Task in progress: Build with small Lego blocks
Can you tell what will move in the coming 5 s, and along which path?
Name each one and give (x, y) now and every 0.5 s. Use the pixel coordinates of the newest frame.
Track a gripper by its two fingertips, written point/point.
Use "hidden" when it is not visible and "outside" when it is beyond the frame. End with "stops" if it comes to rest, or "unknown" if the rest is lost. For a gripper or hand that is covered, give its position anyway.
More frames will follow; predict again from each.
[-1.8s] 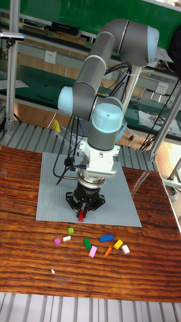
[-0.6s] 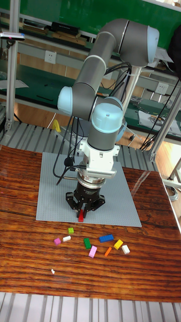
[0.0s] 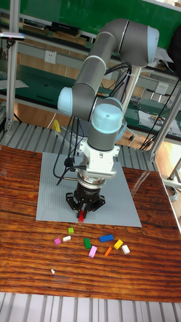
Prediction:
black robot gripper: (78, 217)/(85, 218) (78, 218)/(84, 218) (78, 218)/(84, 218) (78, 218)/(85, 218) (78, 217)/(85, 218) (79, 215)/(86, 216) (80, 212)/(86, 213) (82, 213)/(85, 214) (82, 215)/(84, 215) (81, 217)/(83, 217) (80, 217)/(82, 217)

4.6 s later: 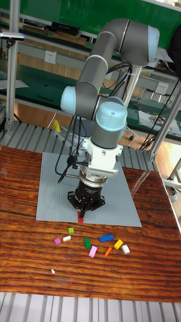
black robot gripper: (81, 217)/(83, 217) (80, 216)/(82, 217) (80, 216)/(82, 216) (81, 215)/(83, 215) (83, 211)/(85, 211) (87, 216)/(89, 216) (91, 227)/(93, 227) (90, 236)/(96, 235) (88, 244)/(99, 244) (88, 248)/(99, 248) (88, 252)/(99, 253)

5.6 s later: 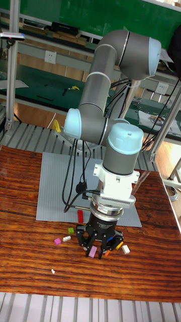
light pink Lego brick: (93, 252) (93, 252) (93, 252) (93, 252) (93, 252) (92, 252) (92, 252) (92, 252) (94, 245) (97, 238) (97, 232)
black robot gripper: (87, 257)/(100, 258) (88, 255)/(99, 257) (88, 253)/(98, 256) (88, 252)/(98, 255) (88, 252)/(97, 255) (88, 252)/(97, 254) (88, 252)/(96, 254) (89, 252)/(96, 254) (91, 245)/(98, 247) (93, 238)/(100, 240) (93, 233)/(100, 234)

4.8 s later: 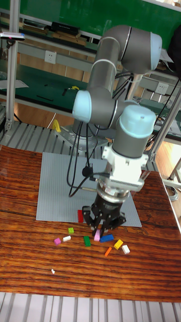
light pink Lego brick: (98, 235) (95, 228) (93, 220) (91, 216) (91, 216) (91, 217) stops
black robot gripper: (94, 236)/(101, 237) (92, 228)/(98, 229) (89, 221)/(96, 222) (88, 217)/(94, 217) (87, 218)/(94, 218) (87, 219)/(94, 219) stops

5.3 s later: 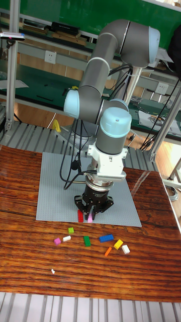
black robot gripper: (87, 220)/(93, 220) (83, 216)/(101, 217) (87, 217)/(98, 217) (92, 217)/(95, 218) (92, 218)/(94, 218) (91, 218)/(93, 218) (90, 218)/(92, 218) (89, 218)/(92, 219) (89, 219)/(91, 219) (89, 219)/(91, 219) (89, 217)/(91, 218)

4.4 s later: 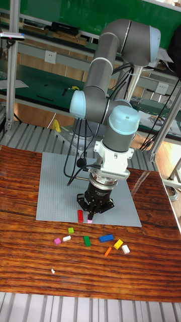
black robot gripper: (89, 220)/(91, 220) (89, 218)/(91, 218) (89, 216)/(91, 216) (89, 214)/(91, 215) (89, 215)/(91, 215) (88, 215)/(90, 216) (91, 218)/(93, 219) (94, 222)/(97, 222) (98, 225)/(100, 226) (100, 233)/(103, 233) (101, 238)/(106, 239)

